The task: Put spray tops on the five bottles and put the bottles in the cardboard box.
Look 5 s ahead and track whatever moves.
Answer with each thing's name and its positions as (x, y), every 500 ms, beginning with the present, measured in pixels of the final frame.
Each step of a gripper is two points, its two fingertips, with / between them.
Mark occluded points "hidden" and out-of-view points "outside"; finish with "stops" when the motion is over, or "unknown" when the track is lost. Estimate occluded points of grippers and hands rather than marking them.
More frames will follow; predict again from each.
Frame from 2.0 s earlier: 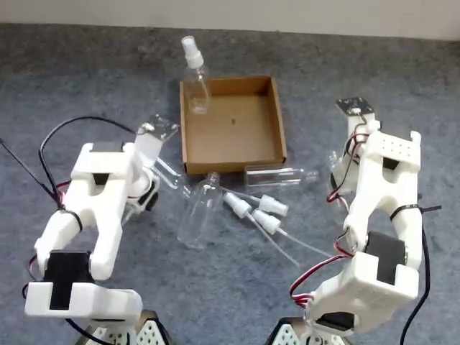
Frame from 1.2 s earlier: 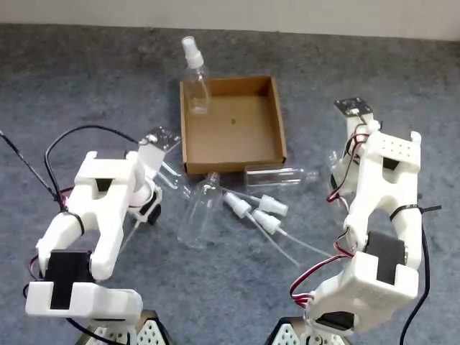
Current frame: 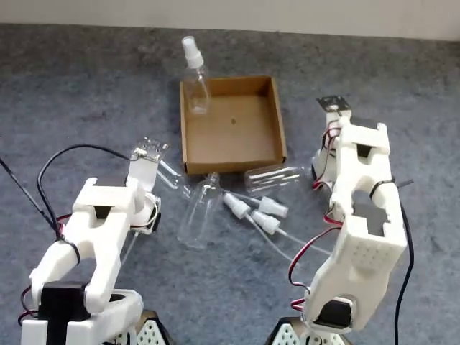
white spray top with tube: (138, 229) (136, 227) (130, 206) (105, 132) (93, 147) (93, 147) (125, 151) (174, 164) (194, 176) (193, 175) (192, 189)
clear plastic bottle: (331, 172) (318, 153) (292, 147) (224, 194) (200, 214) (193, 223) (192, 223) (216, 218) (229, 211) (230, 207) (223, 217)
left gripper: (134, 217)/(152, 223) (131, 213)/(149, 218) (122, 194)/(143, 196) (91, 132)/(120, 125) (79, 144)/(103, 131) (80, 144)/(105, 131) (112, 146)/(137, 138) (161, 157)/(188, 158) (174, 166)/(209, 168) (167, 165)/(210, 171) (153, 156)/(196, 164)
right gripper: (316, 178)/(343, 166) (302, 160)/(331, 144) (275, 157)/(304, 137) (204, 205)/(231, 181) (176, 220)/(204, 197) (167, 228)/(196, 204) (167, 228)/(195, 204) (185, 223)/(208, 190) (194, 215)/(218, 181) (195, 211)/(220, 178) (187, 213)/(214, 187)

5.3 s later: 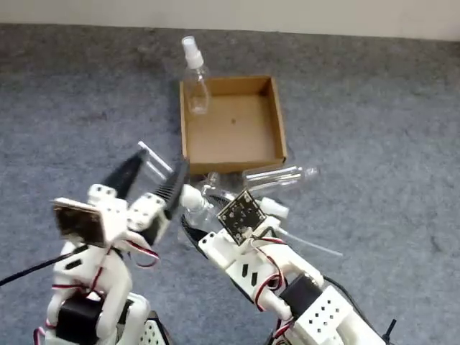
white spray top with tube: (192, 200) (192, 200) (195, 202) (209, 179) (230, 140) (229, 96) (205, 100) (203, 118) (219, 119) (210, 125) (211, 120)
clear plastic bottle: (218, 226) (218, 226) (219, 228) (230, 208) (247, 171) (242, 133) (219, 139) (217, 156) (231, 156) (224, 161) (224, 156)
left gripper: (145, 149)/(186, 160) (129, 150)/(158, 152) (160, 153)/(179, 159) (165, 155)/(184, 163) (155, 160)/(175, 167) (166, 160)/(196, 174) (180, 163)/(216, 193) (187, 164)/(222, 201) (184, 159)/(219, 185) (181, 160)/(214, 189) (183, 163)/(215, 193)
right gripper: (182, 215)/(209, 195) (183, 215)/(210, 195) (184, 218)/(211, 198) (197, 197)/(226, 179) (217, 158)/(252, 146) (213, 126)/(250, 113) (188, 133)/(228, 119) (187, 147)/(228, 134) (202, 146)/(242, 134) (193, 149)/(233, 138) (192, 143)/(233, 132)

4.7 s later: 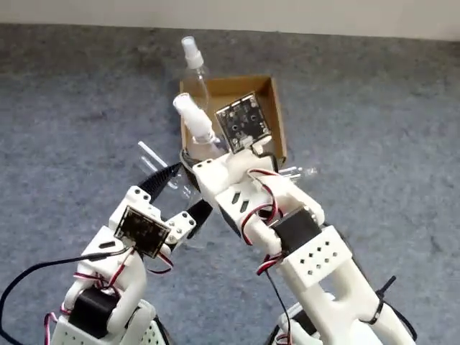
white spray top with tube: (201, 129) (218, 113) (236, 98) (254, 68) (249, 59) (248, 57) (249, 61) (246, 65) (243, 64) (243, 64) (248, 66)
clear plastic bottle: (215, 165) (230, 150) (246, 136) (257, 103) (254, 90) (252, 85) (250, 89) (248, 92) stops
left gripper: (182, 163)/(214, 198) (184, 162)/(215, 189) (185, 161)/(216, 180) (184, 162)/(209, 177) (169, 154)/(182, 160) (163, 150)/(172, 154) stops
right gripper: (183, 152)/(223, 141) (198, 137)/(240, 127) (214, 122)/(256, 113) (232, 88)/(270, 83) (234, 72)/(264, 69) (234, 67)/(262, 66) (233, 72)/(262, 72) (231, 75)/(259, 74) (229, 74)/(256, 72) (229, 74)/(258, 72) (231, 70)/(264, 70)

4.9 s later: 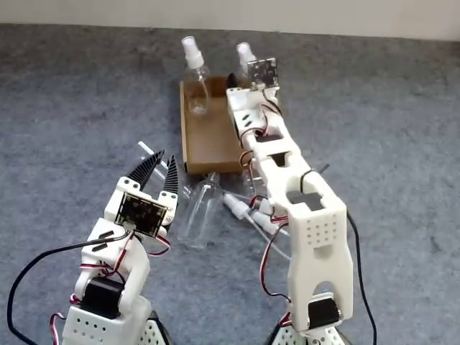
clear plastic bottle: (277, 178) (277, 178) (277, 178) (277, 178) (277, 178) (277, 178) (277, 178) (278, 179) (283, 182) (289, 186) (291, 187)
left gripper: (164, 150)/(173, 154) (164, 150)/(173, 154) (164, 150)/(173, 154) (162, 150)/(172, 154) (88, 142)/(106, 142) (80, 180)/(101, 183) (111, 219)/(134, 225) (118, 229)/(140, 235) (121, 233)/(143, 239) stops
right gripper: (231, 73)/(264, 73) (229, 58)/(264, 58) (228, 27)/(264, 27) (234, 9)/(273, 6) (253, 78)/(302, 75) (264, 106)/(321, 104) (280, 160)/(338, 155) (269, 166)/(321, 182) (277, 167)/(321, 194) (298, 167)/(334, 198) (308, 169)/(342, 201)

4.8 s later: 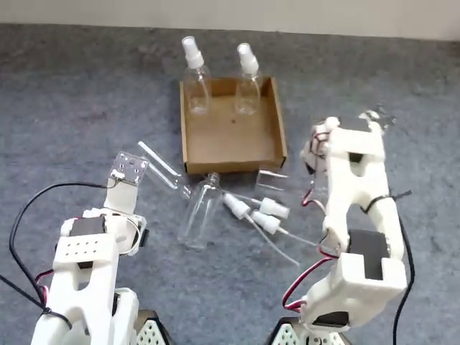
clear plastic bottle: (291, 188) (291, 187) (291, 187) (288, 192) (290, 190) (290, 190) (290, 190) (290, 190) (289, 191) (298, 191) (309, 196)
right gripper: (310, 171)/(345, 201) (305, 167)/(338, 202) (299, 163)/(331, 202) (298, 178)/(333, 211) (326, 168)/(362, 203) (364, 162)/(392, 201) (299, 164)/(331, 200) (288, 164)/(318, 202) (291, 172)/(320, 205) (311, 177)/(338, 204) (338, 171)/(369, 196)

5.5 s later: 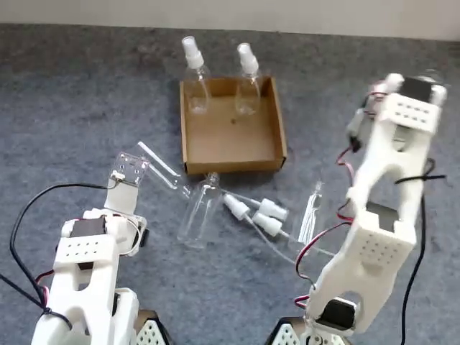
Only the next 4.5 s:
clear plastic bottle: (309, 218) (311, 221) (331, 215) (350, 208) (369, 202) (377, 203) (385, 203) (389, 204) stops
white spray top with tube: (249, 219) (249, 219) (249, 219) (249, 219) (249, 219) (249, 219) (249, 219) (248, 221) (246, 225) (244, 229)
left gripper: (121, 233)/(144, 239) (121, 233)/(144, 239) (144, 227)/(166, 235) (167, 220)/(188, 232) (190, 214)/(210, 229) (202, 211)/(223, 219) (214, 207)/(235, 210) (223, 206)/(244, 207) (226, 210)/(246, 213) (230, 213)/(249, 219)
right gripper: (354, 149)/(402, 180) (283, 201)/(345, 197) (307, 209)/(358, 198) (331, 217)/(371, 200) (355, 225)/(385, 201) (362, 226)/(390, 202) (369, 226)/(396, 202) stops

